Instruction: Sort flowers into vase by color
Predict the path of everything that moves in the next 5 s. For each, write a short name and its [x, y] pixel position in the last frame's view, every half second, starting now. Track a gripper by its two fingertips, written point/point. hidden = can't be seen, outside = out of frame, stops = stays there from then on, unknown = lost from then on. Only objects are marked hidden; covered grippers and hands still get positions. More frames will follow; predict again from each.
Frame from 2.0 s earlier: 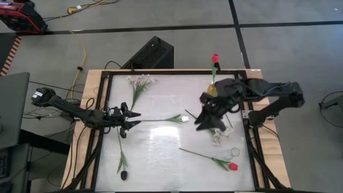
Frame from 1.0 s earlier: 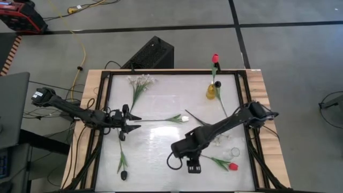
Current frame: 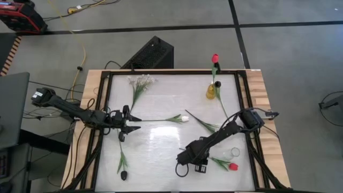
red tulip: [213, 159] [206, 158] [197, 142] [215, 101] [232, 61] [246, 48] [259, 53] [260, 57] [255, 60] [249, 62] [245, 64]
robot's left gripper: [142, 121]/[141, 127] [142, 120]/[141, 127] [142, 120]/[141, 127] [142, 120]/[141, 127] [142, 120]/[141, 127] [142, 118]/[142, 125] [141, 115]/[142, 121] stops
robot's right gripper: [206, 160]/[207, 154] [199, 156]/[200, 155] [182, 133]/[182, 133] [193, 89]/[193, 89] [221, 52]/[221, 52] [249, 44]/[249, 44] [256, 55]/[256, 55] [247, 62]/[247, 61] [241, 67]/[241, 67] stops

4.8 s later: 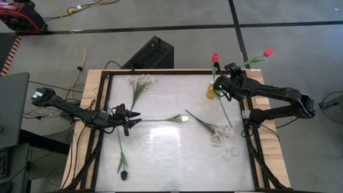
red tulip: [247, 63] [243, 65] [241, 65] [248, 64] [254, 62] [253, 60] [254, 57] [258, 48] [231, 50] [192, 73] [164, 98]
yellow glass vase: [211, 92] [212, 88] [215, 87] [215, 87] [216, 86] [218, 84] stops
red tulip: [214, 73] [214, 70] [223, 69] [222, 67] [223, 66] [227, 65] stops
black tulip: [215, 87] hidden hidden hidden hidden hidden [220, 75] [220, 75] hidden hidden [220, 75]
white tulip: [221, 102] [222, 101] [225, 101] [225, 101] [225, 101] [226, 99] stops
robot's left gripper: [141, 114]/[142, 119] [141, 114]/[142, 119] [141, 114]/[142, 119] [140, 114]/[142, 119] [140, 114]/[142, 119] [140, 114]/[142, 119] [140, 114]/[142, 119] [140, 114]/[142, 119] [140, 112]/[141, 116] [145, 118]/[145, 124] [157, 122]/[157, 128]
robot's right gripper: [239, 67]/[239, 67] [235, 69]/[235, 69] [233, 70]/[233, 70] [241, 67]/[241, 67] [245, 66]/[245, 66] [243, 66]/[243, 66] [246, 58]/[246, 58] [250, 50]/[250, 50] [227, 52]/[227, 51] [174, 83]/[174, 83] [161, 106]/[161, 106]

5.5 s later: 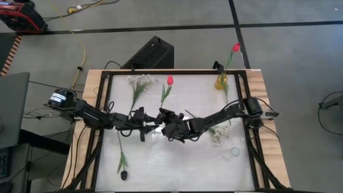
red tulip: [163, 102] [162, 104] [160, 105] [160, 107] [159, 110] [159, 113] [159, 114] [167, 114] [205, 98] [237, 81] [249, 71]
robot's left gripper: [159, 119]/[159, 125] [157, 118]/[159, 123] [158, 119]/[159, 124] [159, 121]/[159, 121] [157, 115]/[157, 115] [158, 123]/[158, 123] [158, 124]/[158, 124] [157, 125]/[158, 126] [157, 122]/[158, 128] [157, 121]/[158, 127] [158, 118]/[159, 124]
robot's right gripper: [161, 108]/[161, 108] [161, 111]/[161, 111] [158, 114]/[158, 114] [158, 114]/[157, 114] [166, 117]/[164, 115] [161, 128]/[159, 124] [155, 127]/[154, 122] [159, 126]/[159, 126] [200, 106]/[200, 106] [239, 80]/[239, 80] [240, 73]/[240, 73]

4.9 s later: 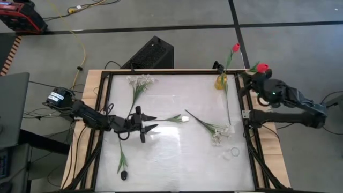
red tulip: [250, 72] [244, 68] [239, 64] [236, 62] [231, 62] [228, 66] [225, 70] [222, 75] stops
robot's left gripper: [157, 118]/[158, 124] [159, 121]/[160, 127] [159, 122]/[159, 128] [159, 122]/[159, 128] [159, 123]/[159, 129] [159, 123]/[159, 129] [159, 123]/[159, 129] [157, 134]/[157, 140] [140, 159]/[138, 164] [123, 148]/[120, 154] [122, 143]/[118, 148]
robot's right gripper: [241, 73]/[241, 73] [236, 72]/[236, 72] [233, 67]/[233, 67] [231, 64]/[231, 64] [228, 66]/[228, 66] [228, 73]/[231, 72] [233, 78]/[236, 76] [220, 111]/[220, 108] [206, 139]/[204, 135] [195, 152]/[193, 149] [192, 160]/[191, 157]

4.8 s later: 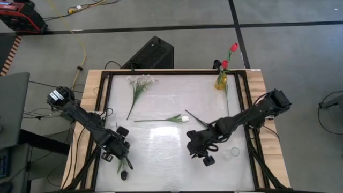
black tulip: [122, 157] [121, 156] [141, 155] [159, 167] [162, 158] [165, 147] [163, 144] [166, 137] [197, 111] [220, 88] [232, 72]
robot's left gripper: [121, 144]/[118, 149] [121, 145]/[119, 148] [137, 151]/[137, 151] [156, 161]/[156, 161] [160, 154]/[160, 154] [163, 145]/[163, 145] [164, 141]/[164, 141] [163, 135]/[163, 139] [157, 136]/[157, 141] [153, 135]/[153, 139] [153, 139]/[153, 143]
robot's right gripper: [192, 158]/[191, 155] [192, 165]/[190, 162] [192, 166]/[190, 163] [183, 163]/[182, 160] [166, 155]/[165, 152] [163, 149]/[159, 141] [162, 146]/[160, 141] [172, 138]/[171, 137] [199, 116]/[199, 115] [215, 100]/[215, 99] [224, 85]/[225, 85]

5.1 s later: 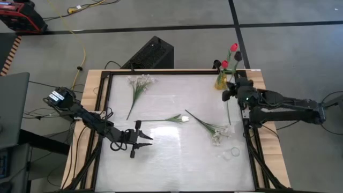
black tulip: [235, 69] [233, 65] [232, 61] [230, 59] [230, 65] [229, 71] [228, 72] stops
robot's left gripper: [153, 140]/[153, 144] [154, 138]/[153, 142] [153, 138]/[153, 142] [153, 138]/[153, 142] [153, 138]/[153, 142] [153, 138]/[153, 142] [153, 138]/[153, 142] [153, 138]/[153, 142] [152, 124]/[152, 128] [132, 105]/[135, 107] [132, 103]/[136, 106]
robot's right gripper: [227, 83]/[227, 83] [233, 66]/[233, 66] [228, 65]/[228, 65] [227, 64]/[227, 64] [225, 66]/[226, 66] [227, 71]/[232, 70] [226, 77]/[233, 76] [225, 93]/[231, 92] [218, 110]/[223, 107] [209, 124]/[212, 118] [208, 129]/[211, 123]

